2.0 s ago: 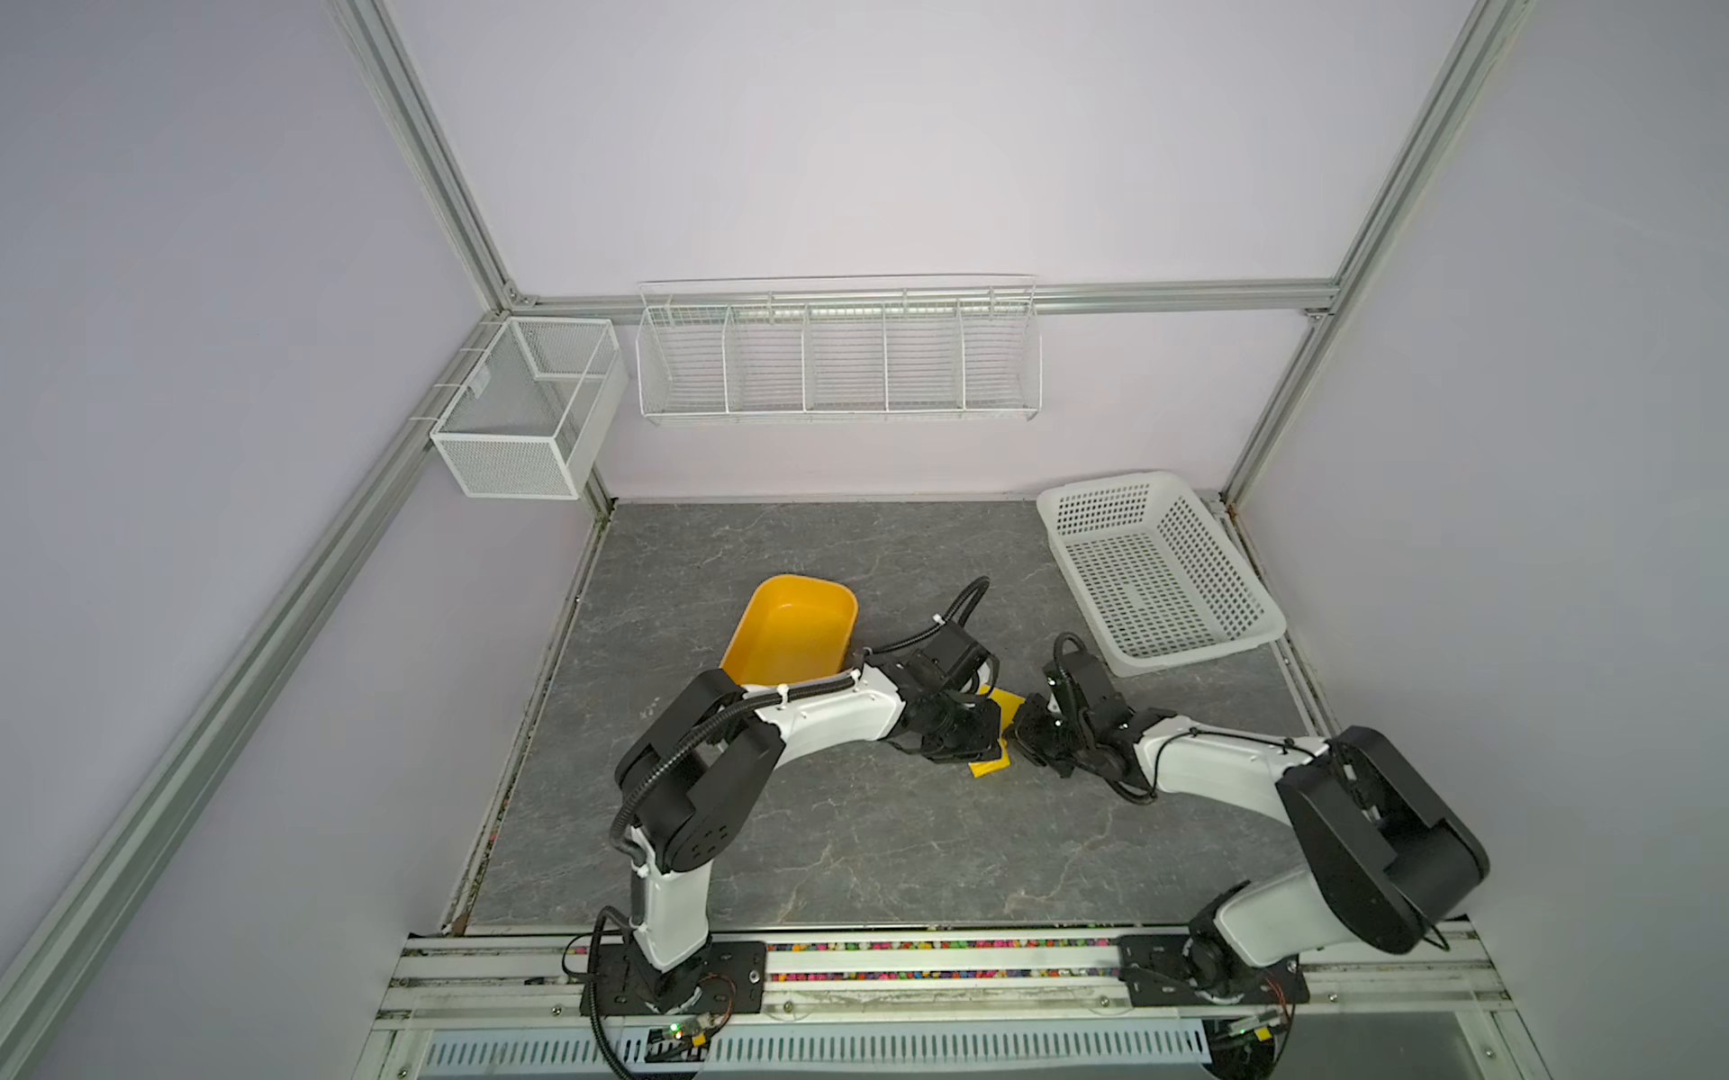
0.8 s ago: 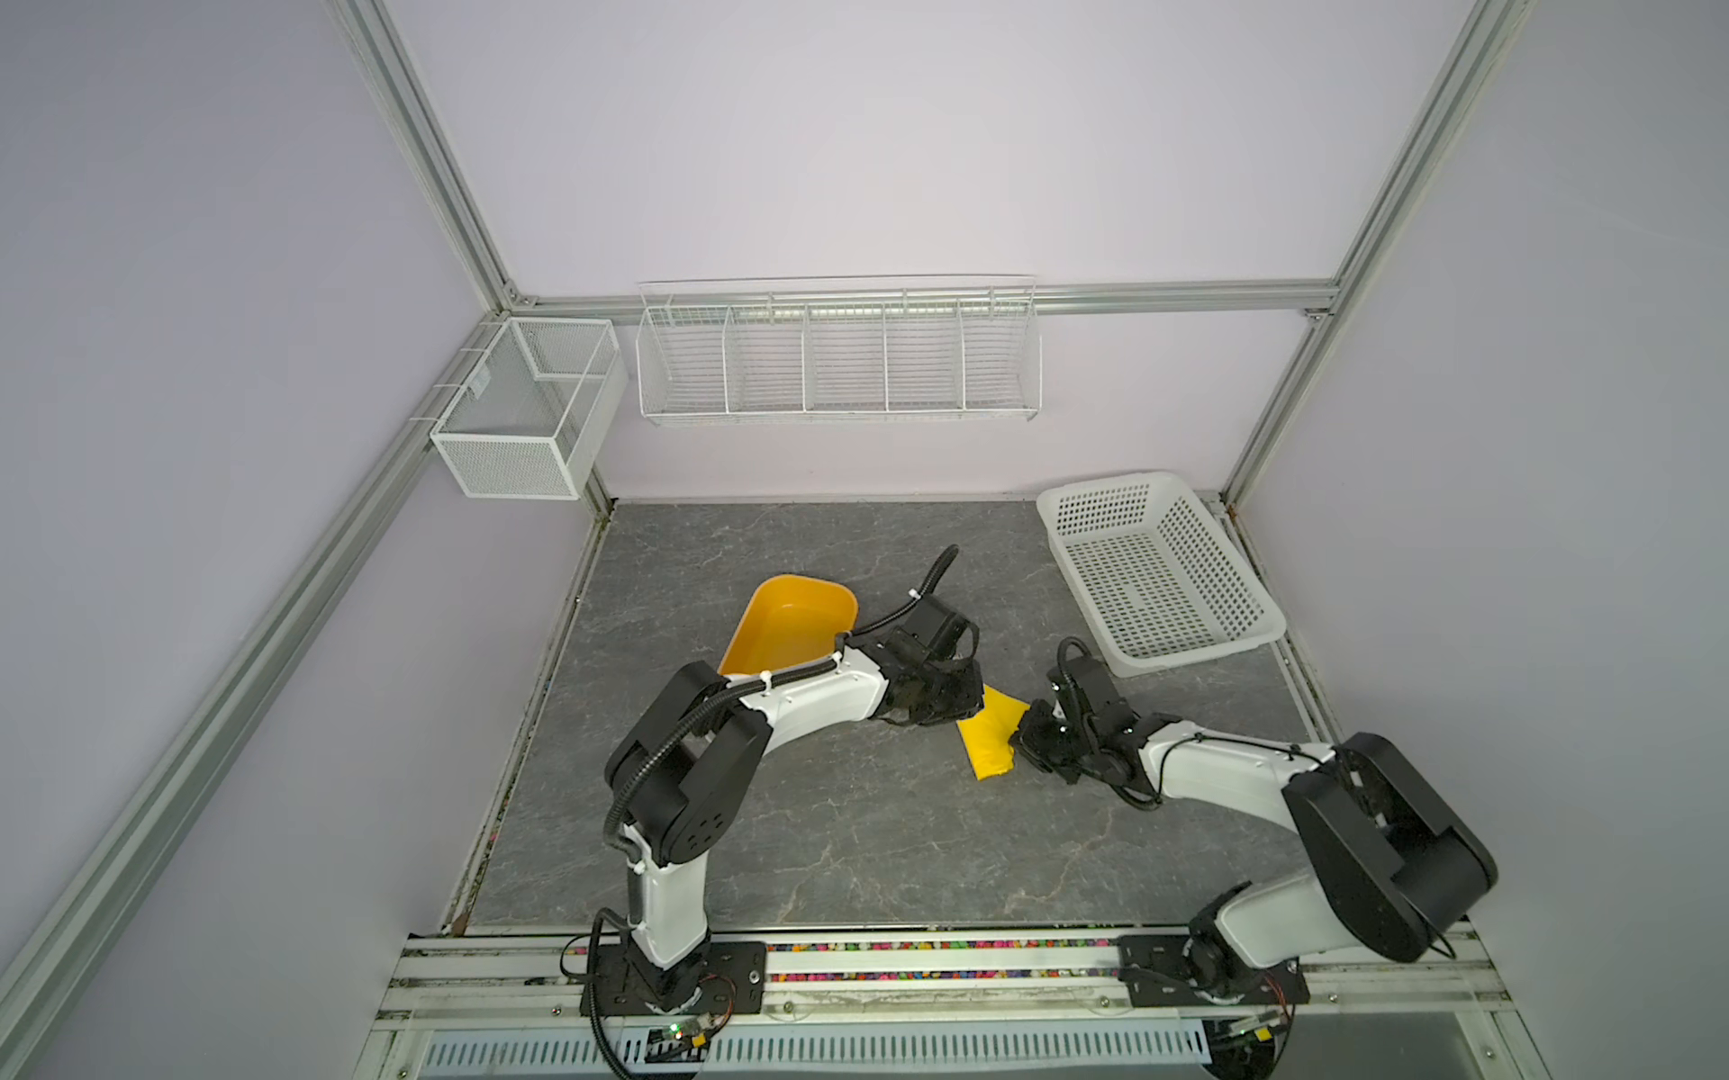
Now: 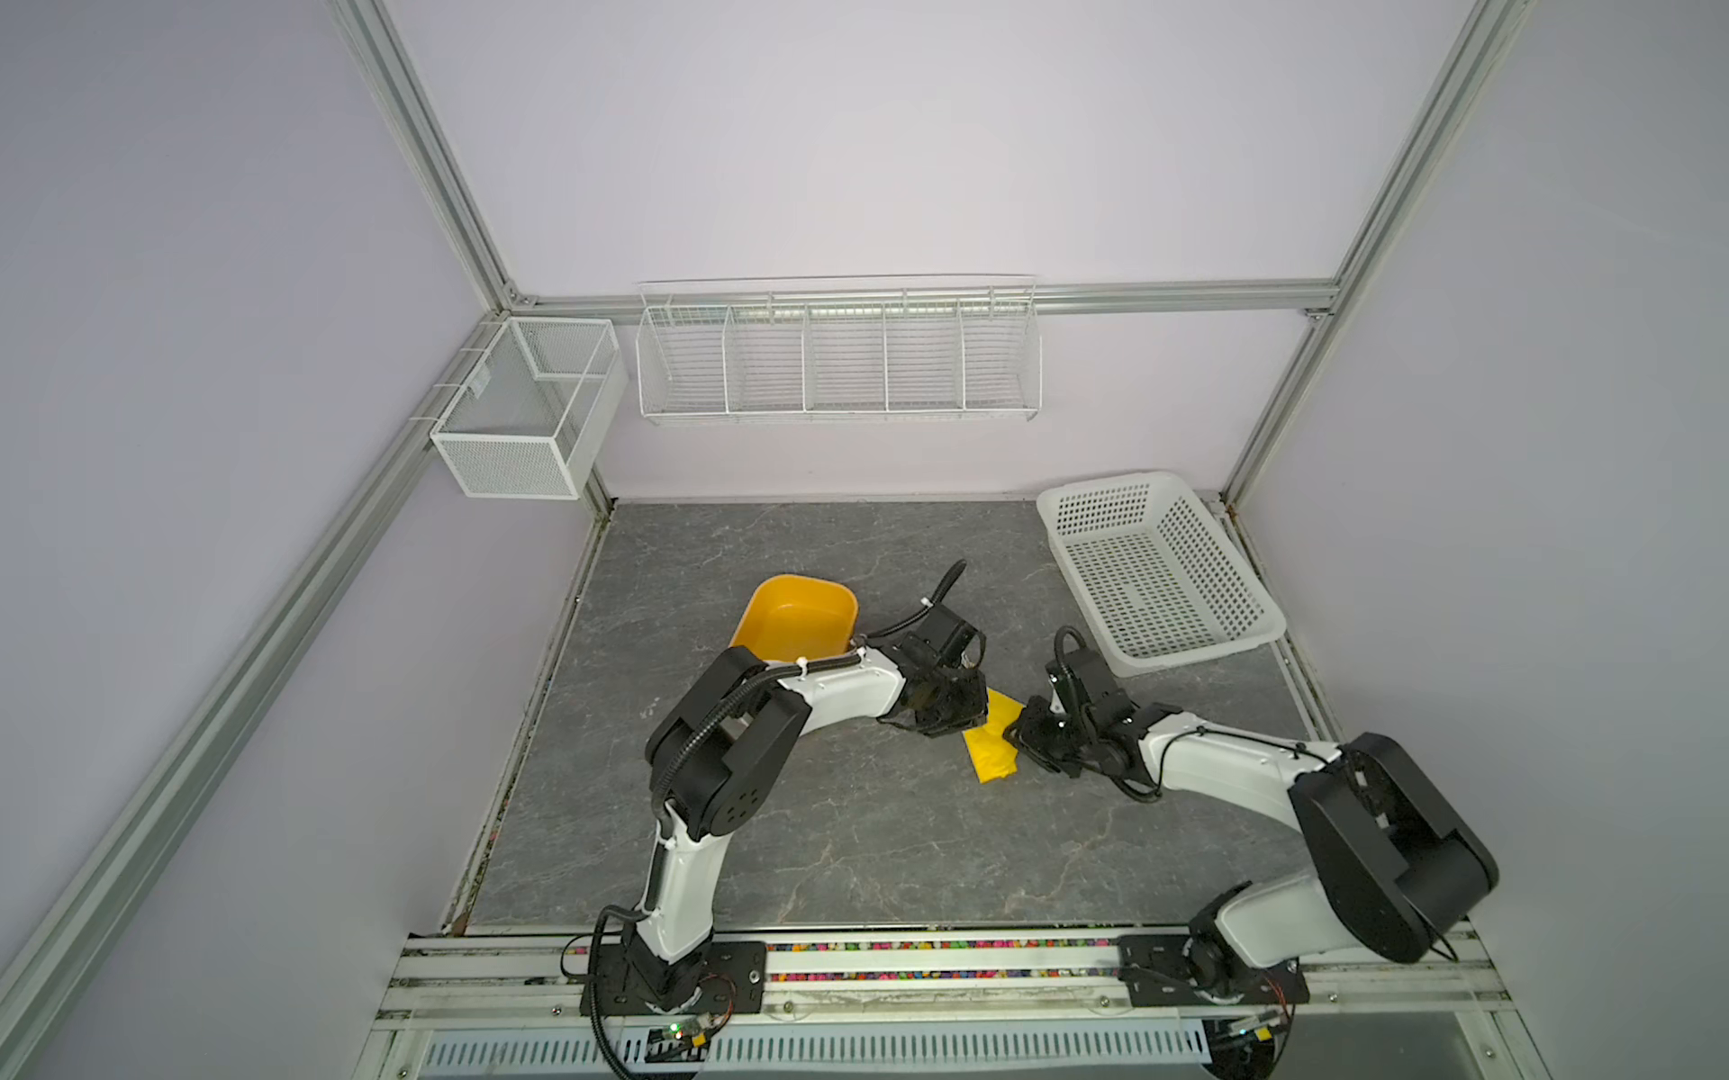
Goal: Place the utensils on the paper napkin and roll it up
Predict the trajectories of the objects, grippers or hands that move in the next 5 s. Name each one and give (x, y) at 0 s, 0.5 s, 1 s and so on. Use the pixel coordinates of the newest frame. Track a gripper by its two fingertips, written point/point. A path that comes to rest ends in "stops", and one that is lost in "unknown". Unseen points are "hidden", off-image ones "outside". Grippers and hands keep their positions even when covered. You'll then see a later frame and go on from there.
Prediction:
yellow napkin roll with utensils: (989, 726) (986, 724) (978, 715) (980, 718) (981, 718) (983, 718) (983, 718) (978, 720) (975, 716) (973, 699) (964, 667)
left gripper: (975, 721)/(983, 710) (975, 718)/(983, 707) (921, 705)/(927, 694) (956, 721)/(963, 710) (967, 726)/(975, 715) (967, 726)/(975, 715) (967, 726)/(975, 715) (965, 719)/(973, 708) (946, 705)/(951, 694) (910, 697)/(915, 685) (897, 676)/(900, 660)
right gripper: (1005, 737)/(1008, 729) (1000, 740)/(1002, 732) (997, 740)/(1000, 732) (993, 742)/(996, 734) (987, 740)/(990, 730) (979, 723)/(984, 713) (973, 719)/(979, 708) (973, 720)/(978, 709) (971, 716)/(976, 709) (968, 700)/(971, 694) (961, 670)/(964, 665)

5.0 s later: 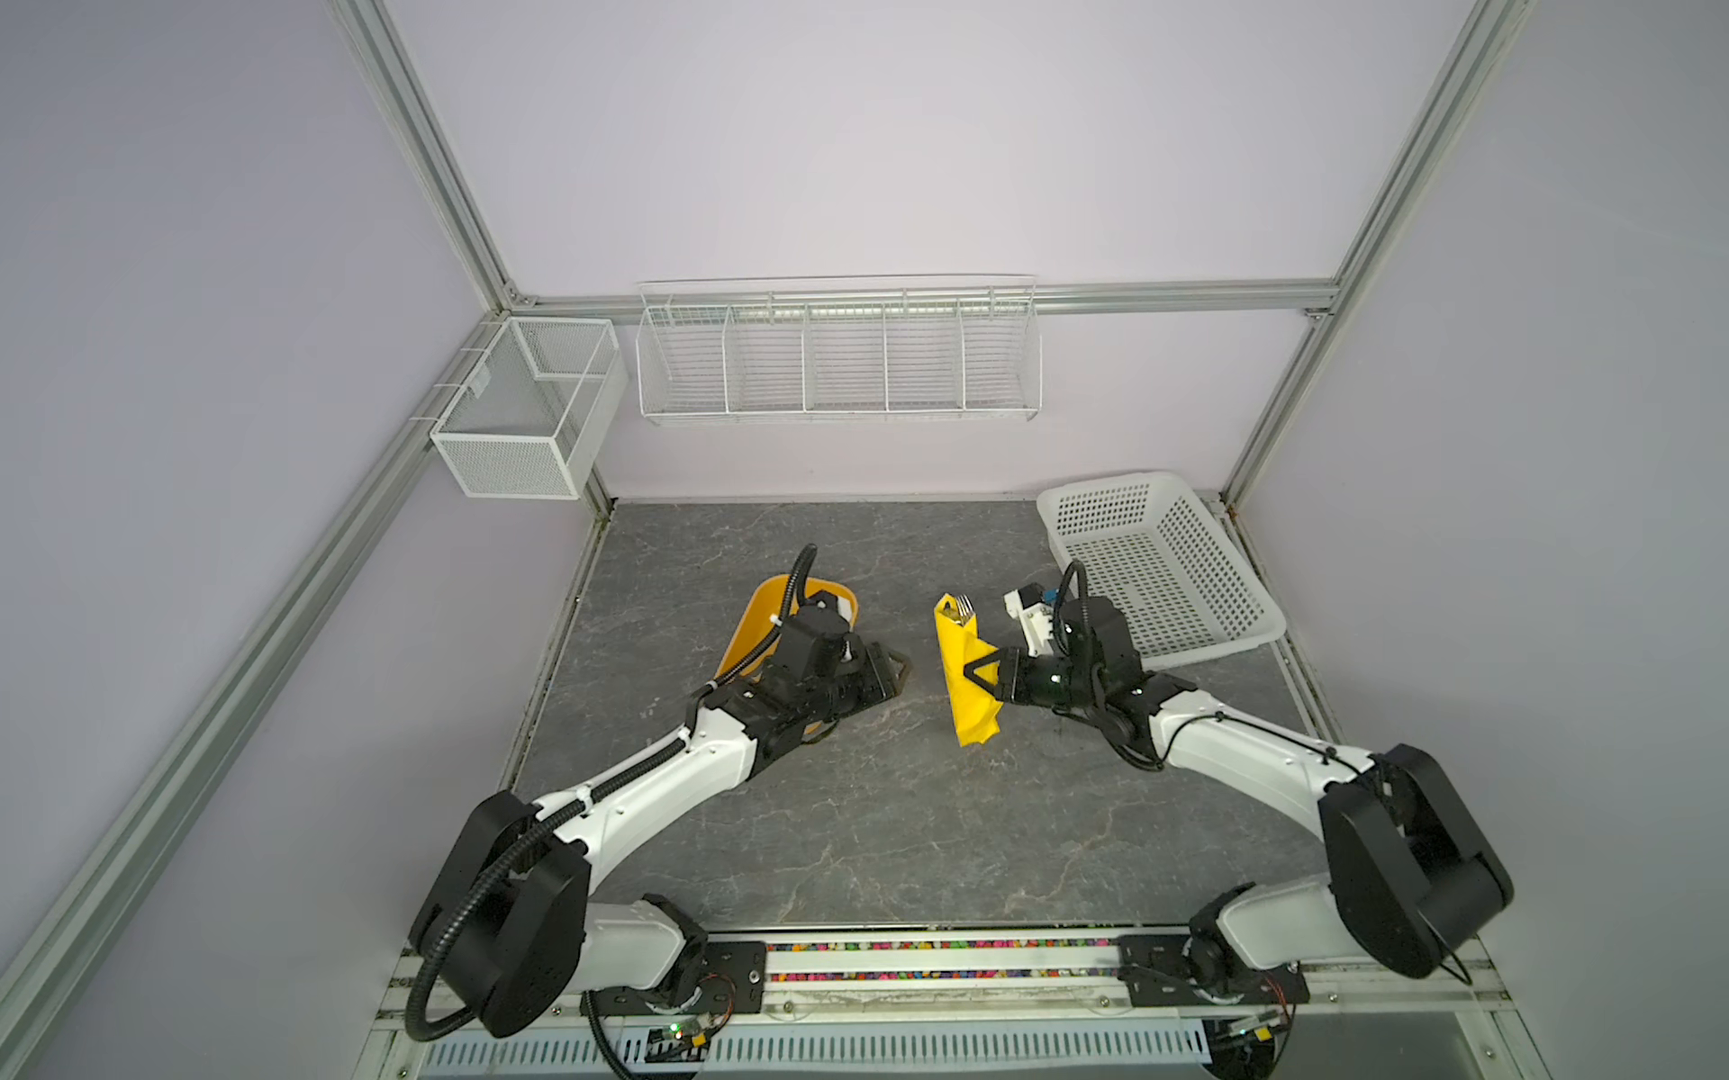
yellow napkin roll with utensils: (964, 670) (954, 637) (940, 616) (940, 594) (934, 591) stops
left gripper: (900, 678)/(902, 661) (867, 651)/(867, 637) (859, 605)/(862, 589) (905, 602)/(902, 594) (929, 572)/(924, 562) stops
right gripper: (962, 672)/(964, 667) (951, 637)/(954, 632) (937, 621)/(940, 616) (935, 599)/(937, 594) (931, 595)/(934, 589) (926, 597)/(929, 592) (924, 600)/(926, 594) (921, 602)/(924, 597) stops

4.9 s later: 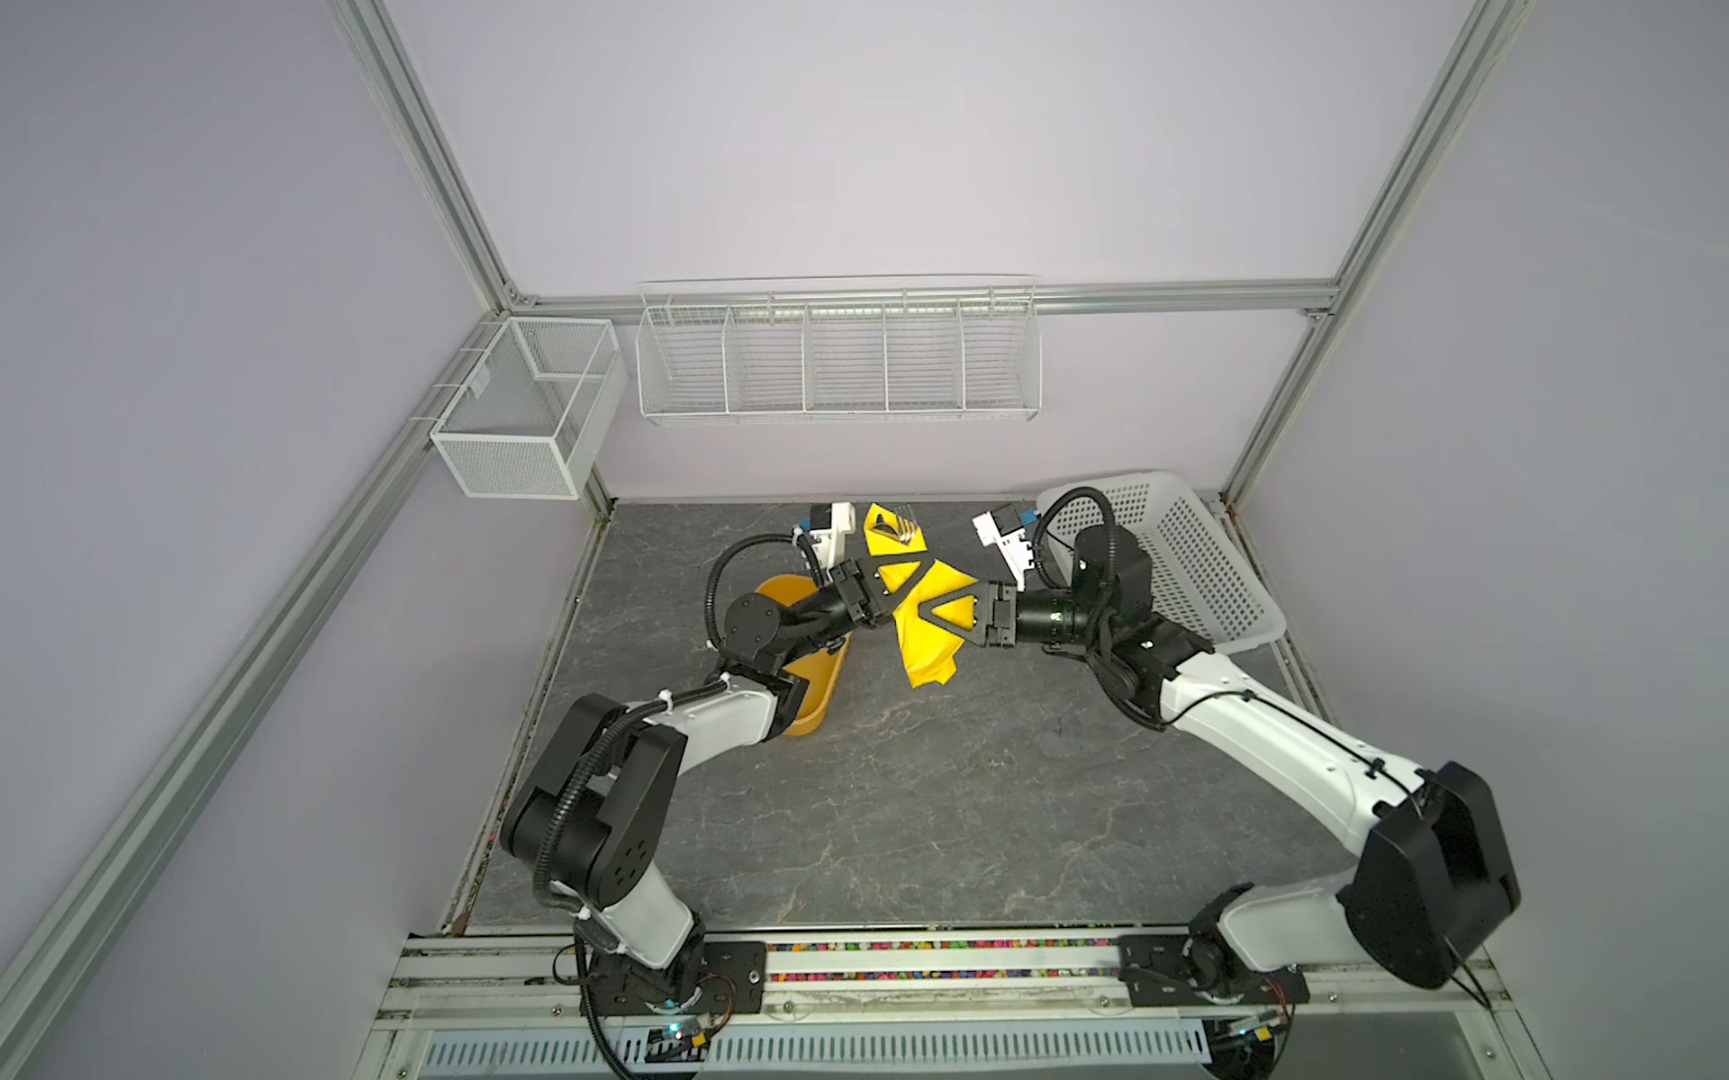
right gripper: (918, 613)/(921, 605) (918, 616)/(921, 605) (919, 617)/(921, 605) (920, 618)/(921, 605) (923, 618)/(923, 605) (944, 613)/(946, 599) (971, 610)/(976, 597) (951, 639)/(955, 627) (933, 660)/(935, 650) (953, 655)/(956, 645) (955, 619)/(957, 608)

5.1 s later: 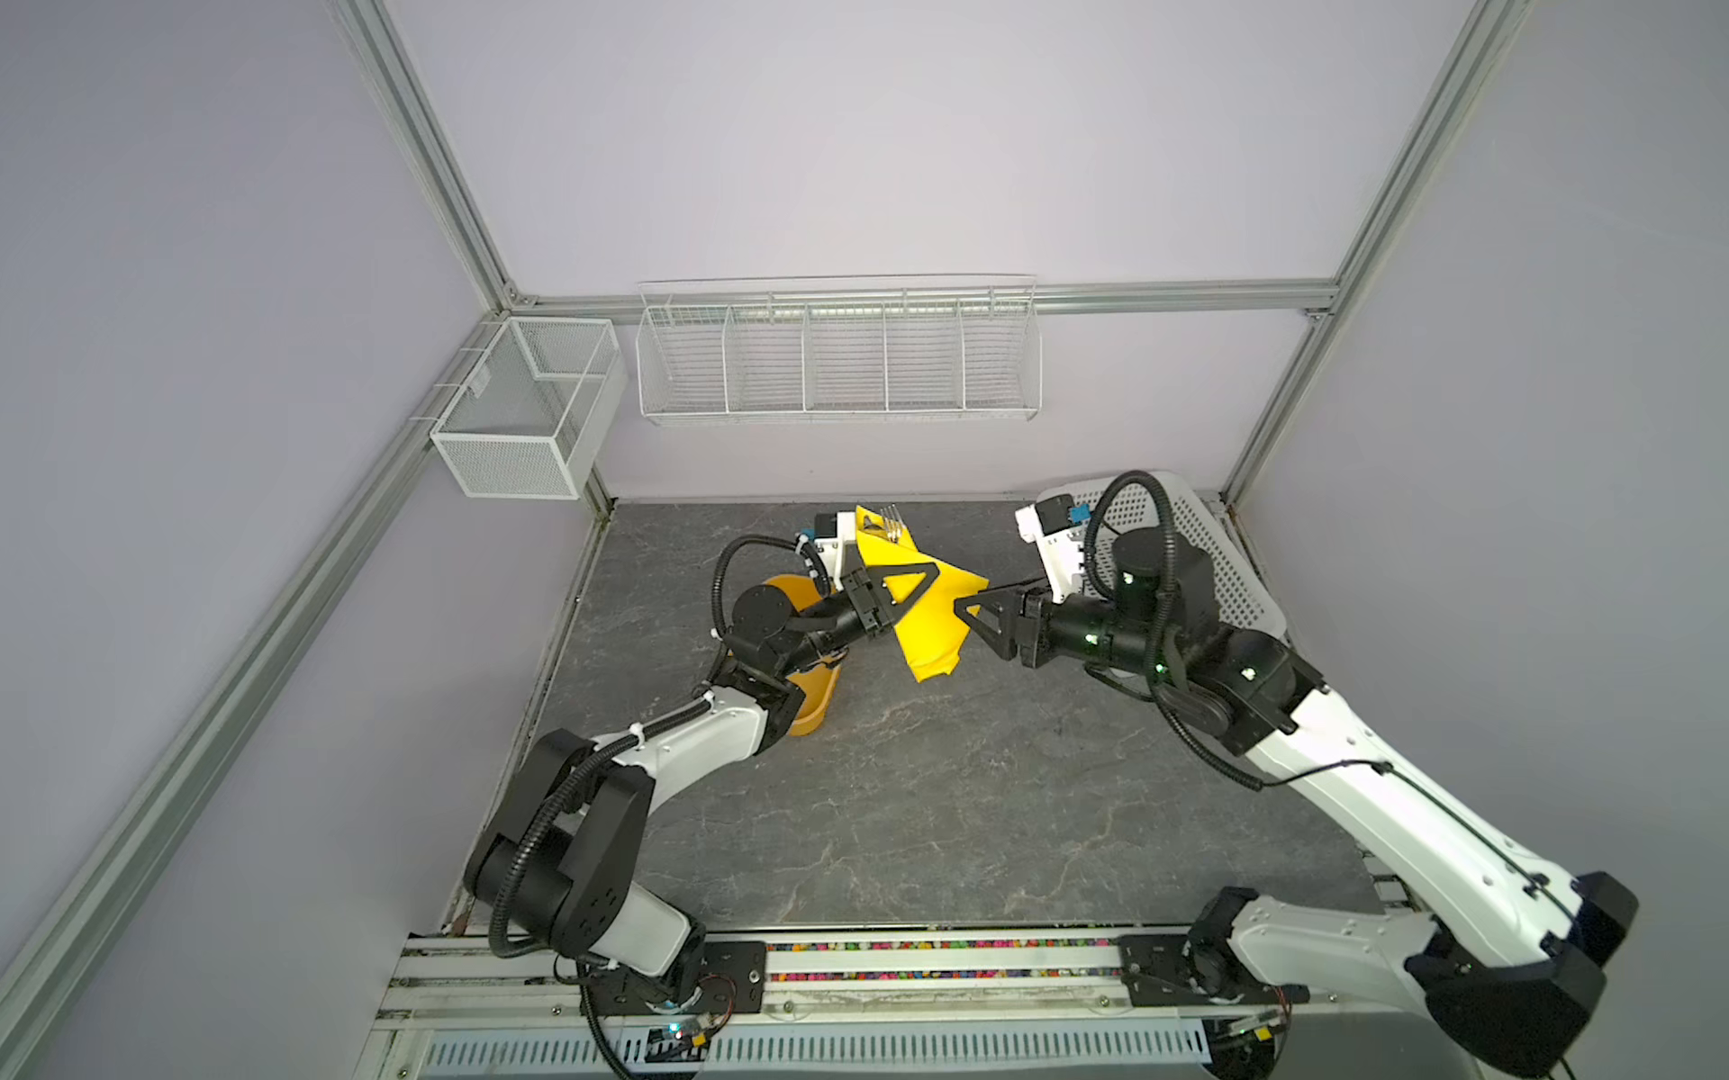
right gripper: (954, 610)/(956, 599) (925, 612)/(929, 602) (924, 621)/(928, 610) (922, 629)/(927, 618) (913, 635)/(918, 624) (905, 643)/(910, 632) stops

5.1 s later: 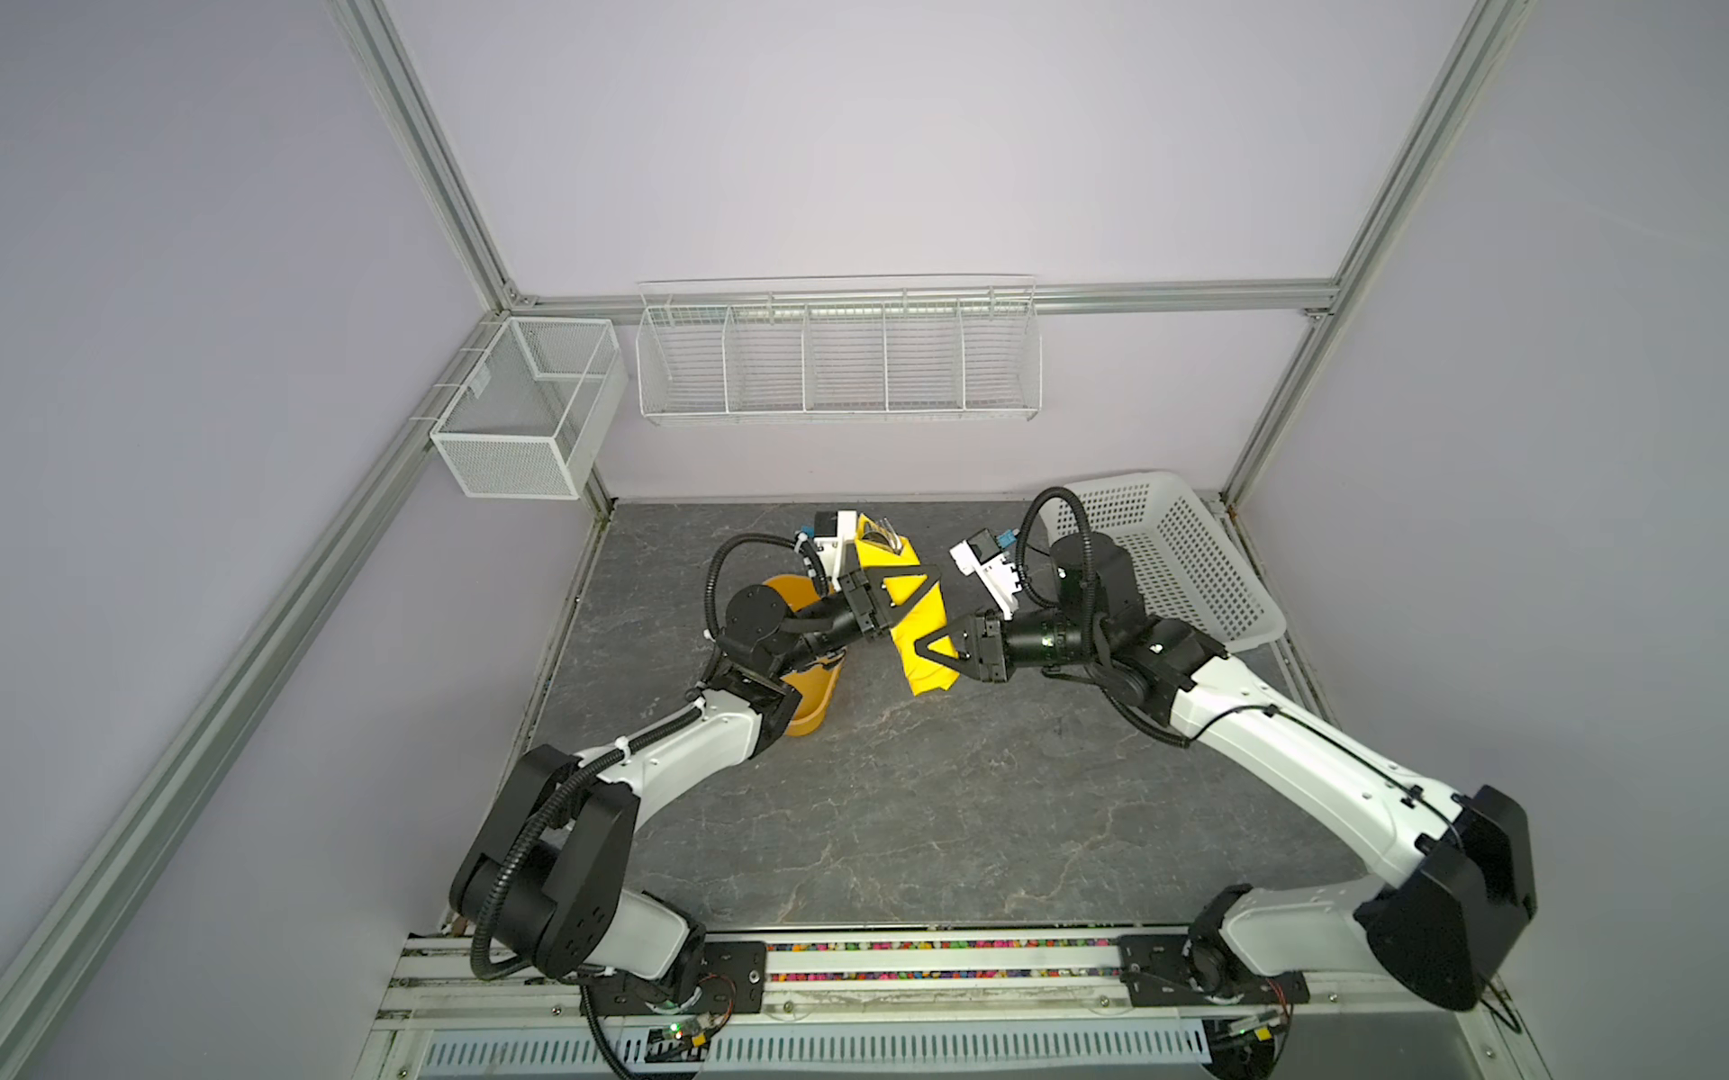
yellow napkin roll with utensils: (908, 602) (908, 605) (908, 599) (918, 587) stops
right gripper: (913, 648)/(916, 640) (905, 653)/(908, 643) (910, 653)/(913, 643) (918, 638)/(921, 630) (919, 631)/(922, 623) (923, 629)/(926, 621) (927, 626)/(930, 618) (930, 627)/(933, 619) (932, 629)/(935, 621) (933, 630)/(935, 621) (963, 626)/(964, 614)

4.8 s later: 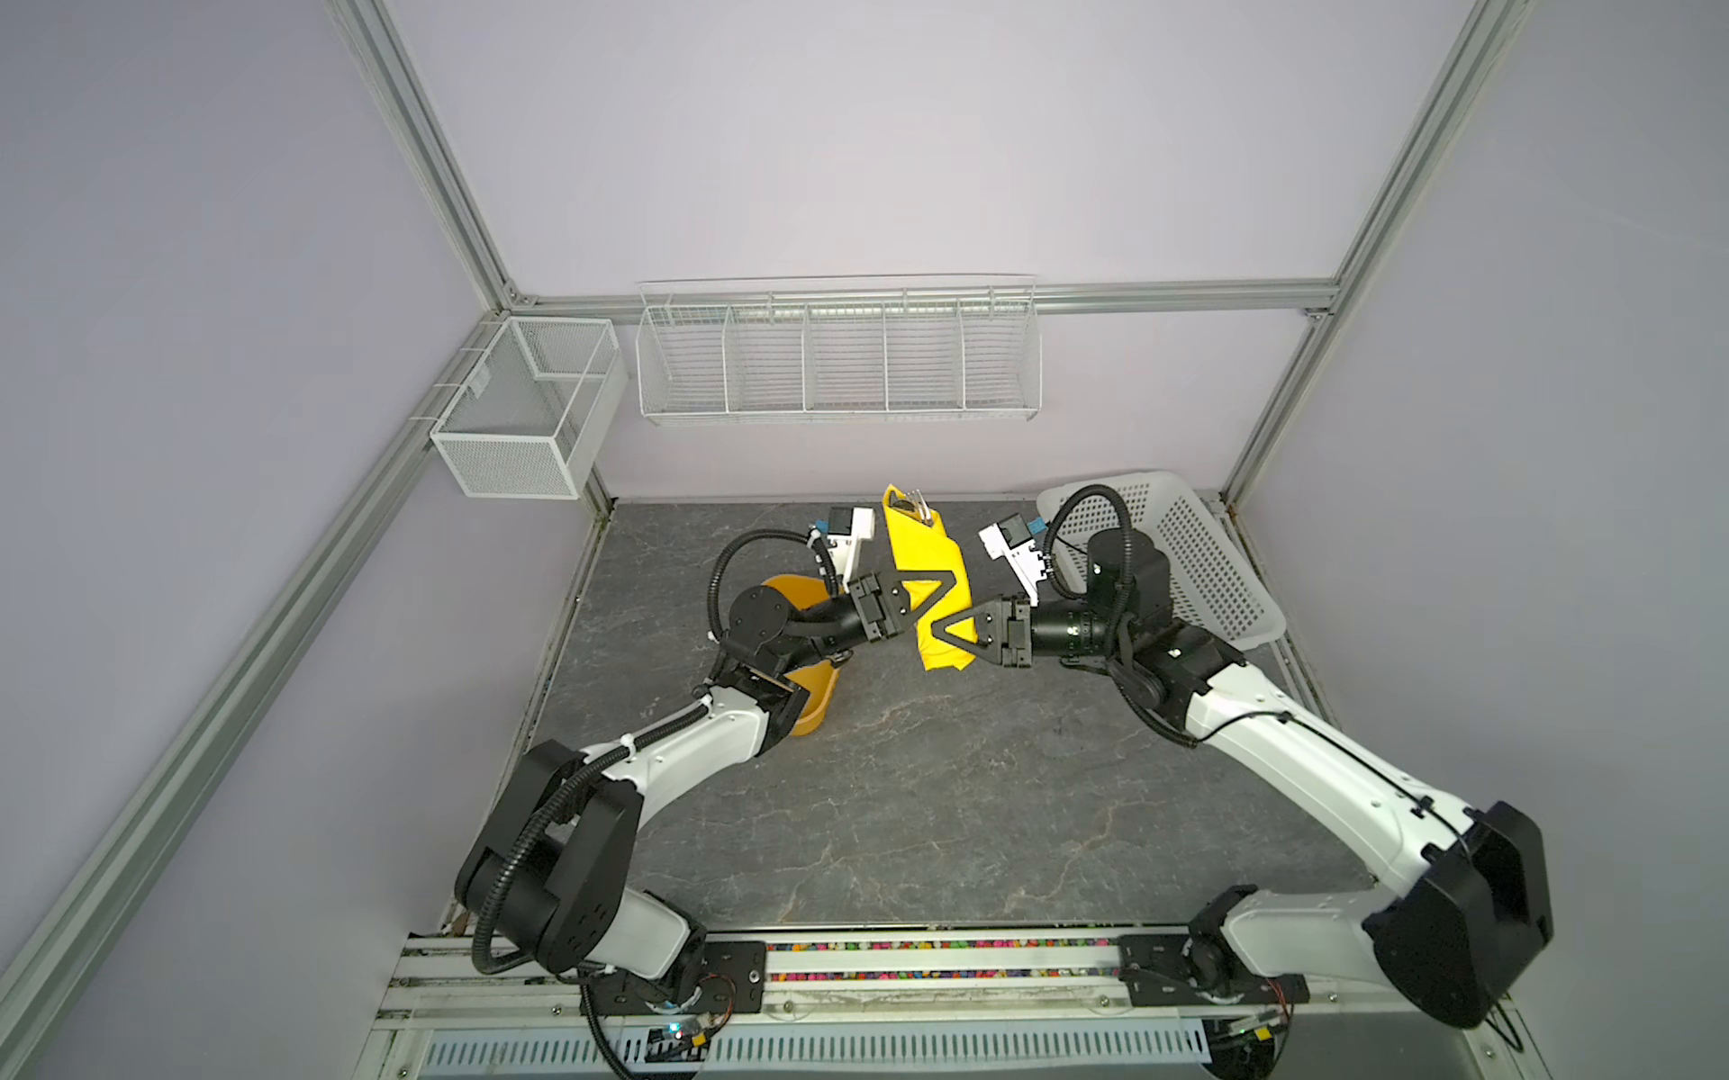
yellow napkin roll with utensils: (929, 578) (929, 581) (928, 584) (925, 588) (923, 591) (910, 588) (897, 586) (939, 601) (1025, 645) (1055, 683) (1056, 691)
white plastic basket: (1156, 570) (1156, 570) (1156, 570) (1156, 570) (1150, 575) (1100, 618) (1046, 664) (1024, 680) stops
left gripper: (954, 578)/(951, 572) (952, 581)/(949, 575) (951, 584)/(948, 579) (950, 590)/(947, 584) (947, 594)/(944, 588) (934, 590)/(931, 585) (921, 586)/(919, 580) (963, 604)/(960, 599) (1048, 653)/(1045, 648) (1075, 690)/(1072, 684) (1075, 697)/(1072, 688)
right gripper: (935, 632)/(935, 621) (1005, 617)/(1008, 604) (1072, 611)/(1078, 596) (1074, 618)/(1080, 605) (1049, 626)/(1057, 615) (972, 684)/(980, 673) (942, 707)/(948, 695) (1008, 685)/(1014, 670) (1109, 679)/(1114, 663) (1118, 699)/(1124, 683) (1118, 702)/(1124, 686)

